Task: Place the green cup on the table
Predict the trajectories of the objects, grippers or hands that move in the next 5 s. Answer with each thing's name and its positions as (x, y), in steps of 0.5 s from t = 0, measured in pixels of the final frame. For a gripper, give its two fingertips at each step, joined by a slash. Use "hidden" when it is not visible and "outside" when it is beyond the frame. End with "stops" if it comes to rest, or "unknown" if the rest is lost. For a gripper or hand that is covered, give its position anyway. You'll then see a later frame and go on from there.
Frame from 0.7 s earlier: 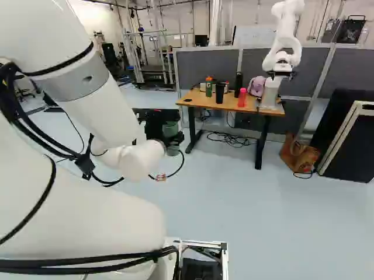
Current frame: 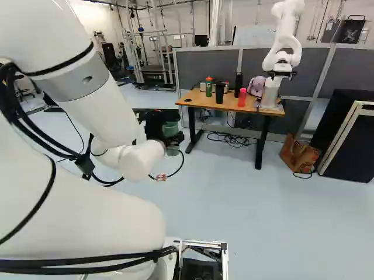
green cup: (171, 139) (171, 139) (171, 139) (171, 139) (171, 138) (173, 132) (176, 123) (179, 116) (183, 115) (188, 115) (191, 115)
black robot gripper: (164, 131)/(182, 136) (164, 131)/(182, 136) (164, 131)/(182, 136) (164, 131)/(182, 136) (164, 130)/(182, 135) (166, 124)/(183, 129) (170, 115)/(186, 120) (174, 109)/(189, 114) (178, 108)/(192, 112) (183, 109)/(196, 112) (187, 110)/(199, 113)

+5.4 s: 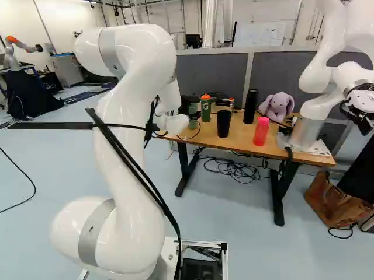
black robot gripper: (188, 111)/(200, 115) (187, 112)/(201, 116) (183, 110)/(203, 116) (179, 109)/(200, 114) (174, 112)/(195, 117) (169, 114)/(192, 120) (165, 119)/(190, 125) (163, 121)/(189, 128) (162, 121)/(189, 129) (161, 124)/(189, 132) (159, 127)/(189, 136)

